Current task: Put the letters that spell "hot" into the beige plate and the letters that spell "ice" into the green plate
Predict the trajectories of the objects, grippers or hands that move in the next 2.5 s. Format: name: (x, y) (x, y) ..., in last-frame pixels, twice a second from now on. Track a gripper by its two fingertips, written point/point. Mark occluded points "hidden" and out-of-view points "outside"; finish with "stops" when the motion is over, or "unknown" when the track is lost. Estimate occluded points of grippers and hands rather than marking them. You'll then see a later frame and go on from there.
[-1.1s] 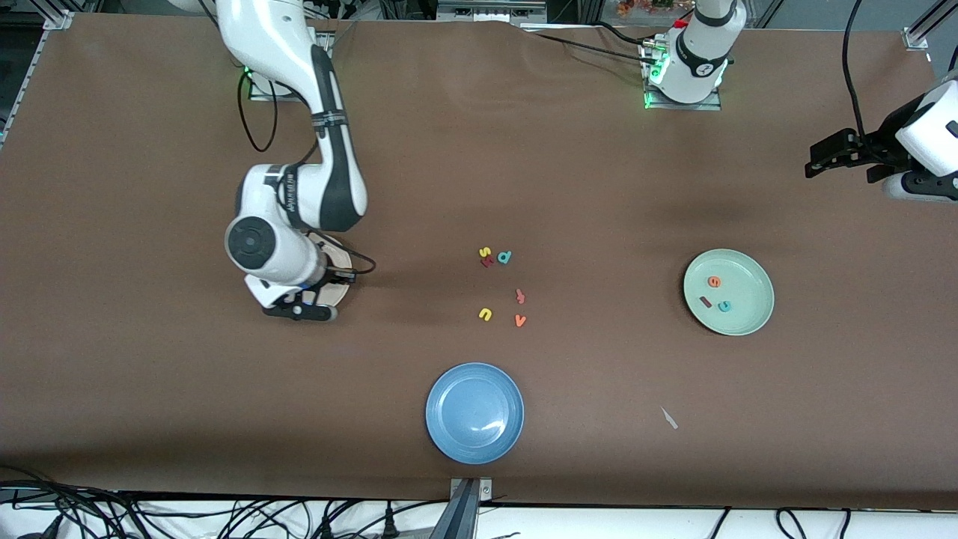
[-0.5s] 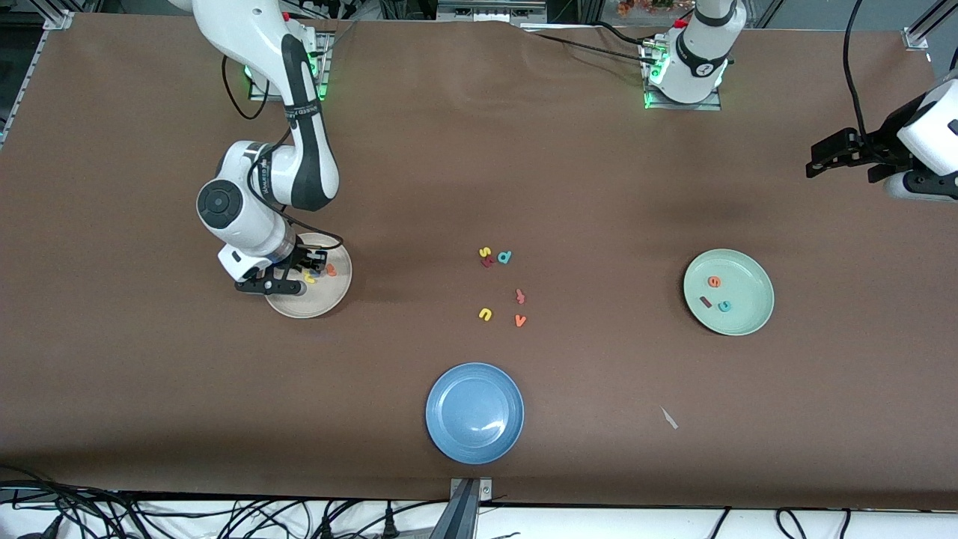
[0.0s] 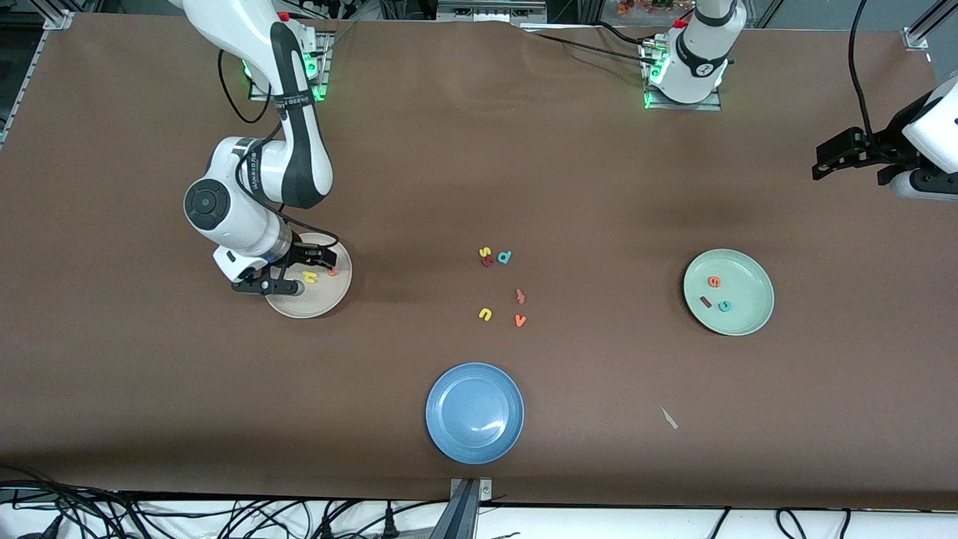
robot's right gripper: (289, 264)/(328, 266) (302, 261)/(342, 266) (278, 264)/(321, 270) (199, 262)/(246, 265) (135, 207)/(187, 208) (88, 187)/(146, 186)

